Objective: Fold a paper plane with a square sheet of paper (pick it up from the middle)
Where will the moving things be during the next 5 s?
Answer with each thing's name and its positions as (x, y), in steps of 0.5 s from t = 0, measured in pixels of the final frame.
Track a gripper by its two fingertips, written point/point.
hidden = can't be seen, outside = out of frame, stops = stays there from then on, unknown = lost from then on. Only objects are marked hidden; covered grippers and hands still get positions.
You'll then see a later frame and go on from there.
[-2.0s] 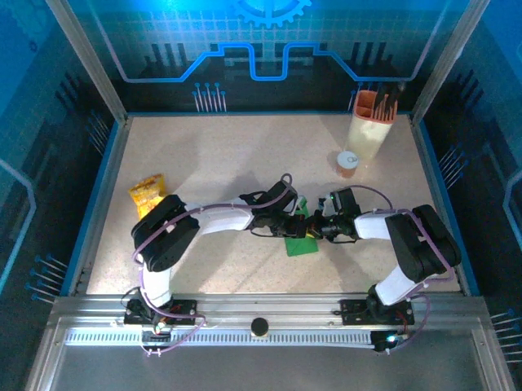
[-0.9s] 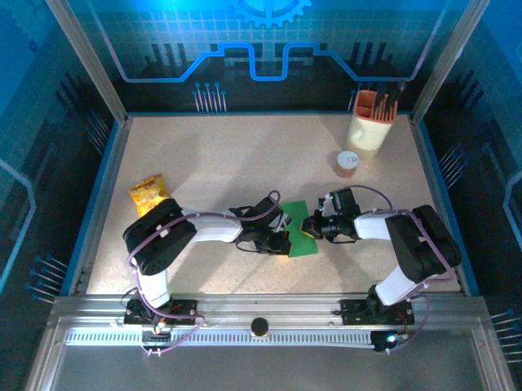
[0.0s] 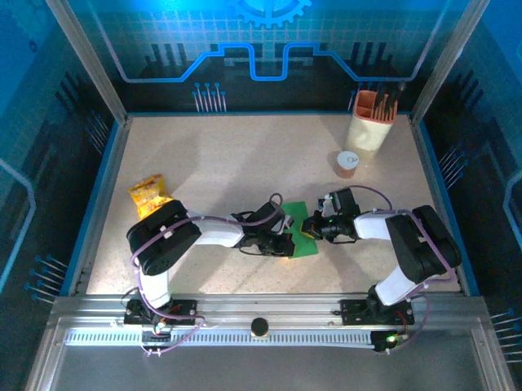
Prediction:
robot's left gripper: (293, 255)/(293, 255) (283, 264)/(283, 264) (299, 242)/(300, 242) (295, 250)/(295, 250) (295, 250)/(295, 250) (294, 250)/(294, 250) (291, 239)/(291, 239) (283, 240)/(283, 240) stops
robot's right gripper: (301, 231)/(302, 231) (302, 231)/(302, 232) (299, 235)/(300, 235) (300, 234)/(300, 235) (300, 238)/(301, 238) (307, 229)/(308, 230) (303, 231)/(309, 234) (298, 250)/(308, 254) (297, 252)/(308, 258) (291, 239)/(301, 245) (296, 231)/(302, 235)

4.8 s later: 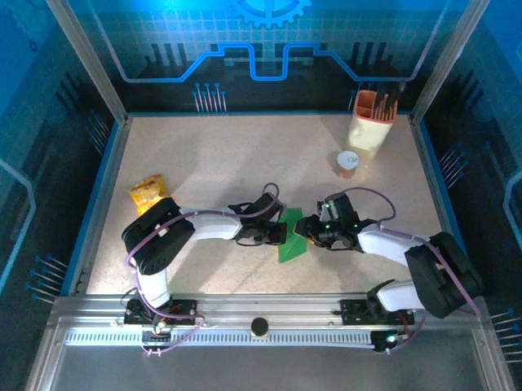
green folded paper: (290, 234) (291, 234) (288, 225) (289, 214) (291, 220) (276, 225) stops
robot's left gripper: (283, 240)/(283, 240) (283, 240)/(283, 240) (280, 237)/(281, 237) (225, 211)/(250, 206) (187, 221)/(210, 206) (185, 231)/(209, 216) (233, 225)/(244, 218) (250, 227)/(260, 221) (256, 230)/(266, 224) stops
robot's right gripper: (295, 231)/(303, 236) (298, 228)/(301, 231) (298, 229)/(299, 229) (294, 203)/(295, 203) (296, 214)/(298, 213) (255, 227)/(265, 225) (280, 218)/(283, 219) (280, 226)/(281, 226) stops

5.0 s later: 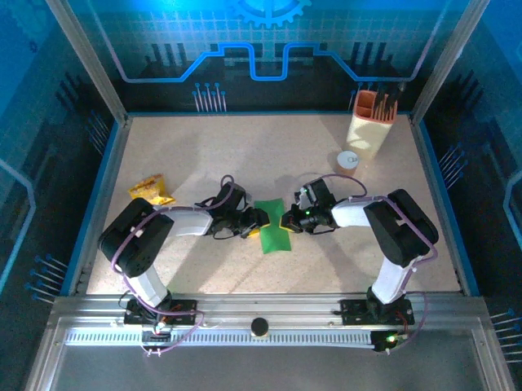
green folded paper: (273, 226) (273, 226) (273, 226) (273, 226) (272, 227) (271, 226) (270, 226) (270, 226) (267, 227) (264, 231) (263, 233)
robot's left gripper: (260, 230)/(269, 224) (259, 227)/(268, 222) (256, 231)/(265, 224) (261, 230)/(268, 225) (262, 230)/(262, 229) (261, 227)/(261, 227) (260, 227)/(261, 227) (260, 227)/(260, 227) (252, 232)/(261, 225) (247, 210)/(250, 208) (259, 214)/(259, 214)
robot's right gripper: (281, 226)/(282, 226) (281, 226)/(282, 226) (281, 226)/(282, 226) (281, 226)/(282, 226) (280, 223)/(285, 226) (263, 247)/(271, 239) (266, 250)/(272, 240) (265, 245)/(266, 242) (265, 244)/(265, 243) (256, 245)/(257, 244) (254, 246)/(254, 246)

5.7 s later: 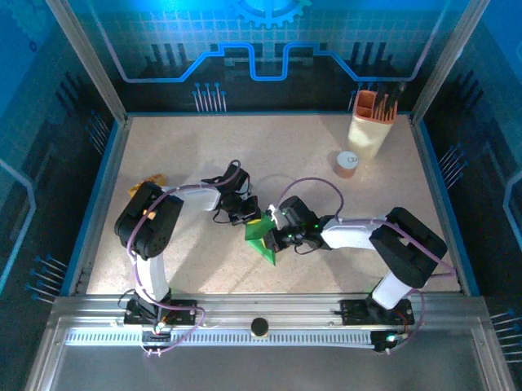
robot's left gripper: (259, 220)/(259, 220) (259, 220)/(259, 220) (259, 220)/(259, 220) (259, 220)/(259, 220) (259, 220)/(259, 220) (259, 220)/(259, 220) (259, 220)/(259, 220) (259, 220)/(259, 220) (257, 205)/(263, 203) (251, 224)/(251, 224) (259, 233)/(259, 233)

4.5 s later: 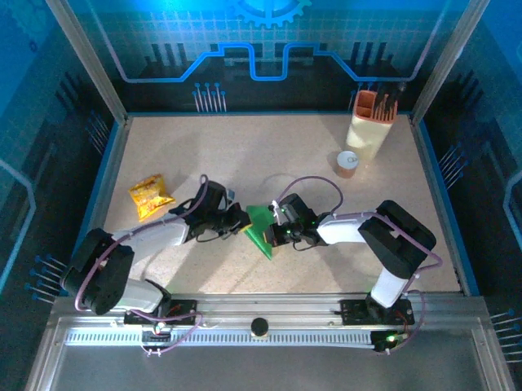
robot's left gripper: (251, 223)/(251, 223) (259, 233)/(259, 233) (259, 238)/(259, 237) stops
robot's right gripper: (267, 237)/(267, 237) (267, 236)/(267, 236) (267, 236)/(267, 236) (265, 236)/(268, 236) (265, 236)/(266, 236) (260, 251)/(261, 251) (269, 260)/(269, 260) (256, 251)/(257, 251) (266, 262)/(267, 262) (258, 246)/(258, 246) (263, 252)/(263, 252)

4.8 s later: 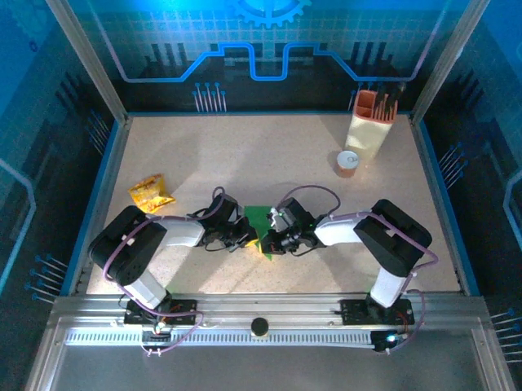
robot's left gripper: (257, 239)/(257, 239) (258, 233)/(259, 233) (254, 237)/(254, 237) (246, 229)/(246, 229) (254, 229)/(255, 228) (251, 234)/(251, 234) (252, 233)/(252, 233) (252, 233)/(252, 233) (250, 234)/(250, 234) (238, 227)/(244, 222) (233, 228)/(240, 219)
robot's right gripper: (262, 251)/(262, 252) (263, 252)/(263, 252) (263, 252)/(263, 252) (263, 252)/(263, 252) (263, 252)/(264, 252) (262, 245)/(262, 245) (258, 246)/(259, 246) (272, 256)/(272, 257) (277, 251)/(282, 251) (266, 234)/(274, 233) (264, 233)/(266, 233)

